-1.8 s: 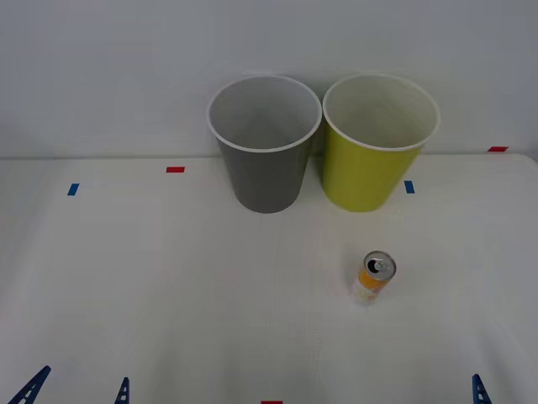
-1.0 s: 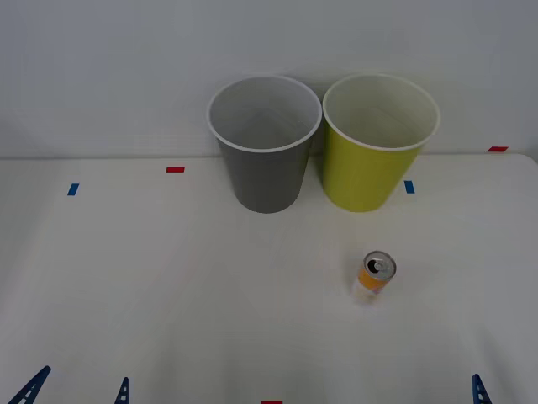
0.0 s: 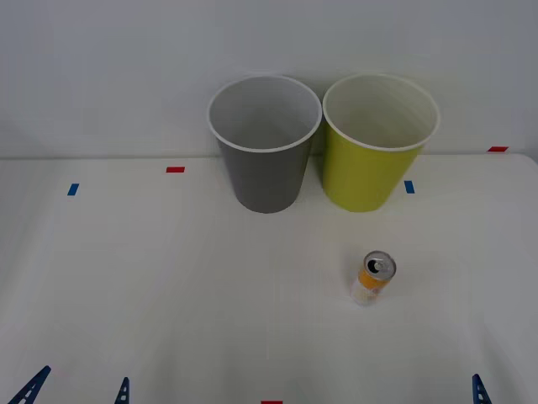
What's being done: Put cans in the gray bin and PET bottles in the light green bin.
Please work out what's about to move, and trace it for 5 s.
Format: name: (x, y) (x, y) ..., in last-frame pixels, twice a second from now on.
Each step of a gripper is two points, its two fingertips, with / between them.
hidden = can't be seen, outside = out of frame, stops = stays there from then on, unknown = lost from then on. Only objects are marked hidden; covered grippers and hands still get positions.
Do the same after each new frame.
robot's right gripper: (480, 379)/outside (481, 379)/outside (480, 379)/outside (465, 376)/outside (417, 372)/(488, 361) (381, 356)/(442, 338) (354, 320)/(411, 303) (349, 294)/(404, 277) (348, 278)/(402, 263) (341, 267)/(393, 251) (362, 262)/(375, 258)

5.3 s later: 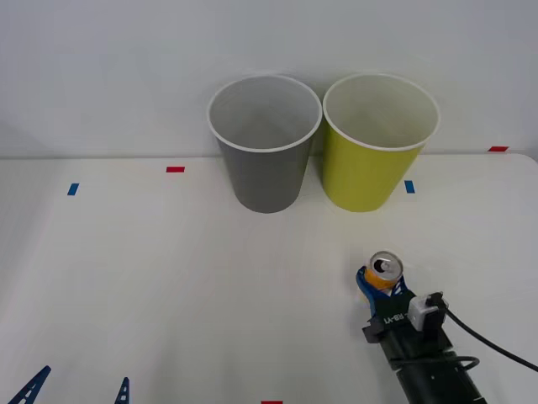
orange and white drink can: (379, 279) (376, 261) (377, 235) (369, 206) (359, 172) (351, 120) (333, 69) (303, 48) (283, 34) (277, 32) (272, 30)
robot's right gripper: (369, 261)/(370, 261) (365, 244)/(366, 244) (363, 214)/(364, 214) (366, 187)/(367, 187) (340, 149)/(342, 149) (341, 95)/(342, 95) (318, 39)/(319, 39) (292, 12)/(293, 12) (255, 9)/(256, 9) (251, 6)/(252, 6) (253, 4)/(259, 2)

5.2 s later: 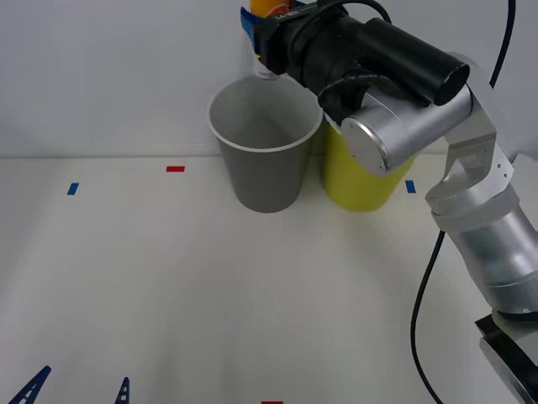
robot's right gripper: (243, 6)/outside (224, 32)/(288, 11) (294, 95)/(359, 70) (362, 142)/(426, 124) (396, 160)/(462, 147) (417, 180)/(479, 171) (437, 265)/(502, 259) (455, 335)/(527, 333) (458, 361)/(530, 358) (463, 362)/(535, 360) (463, 362)/(535, 360)

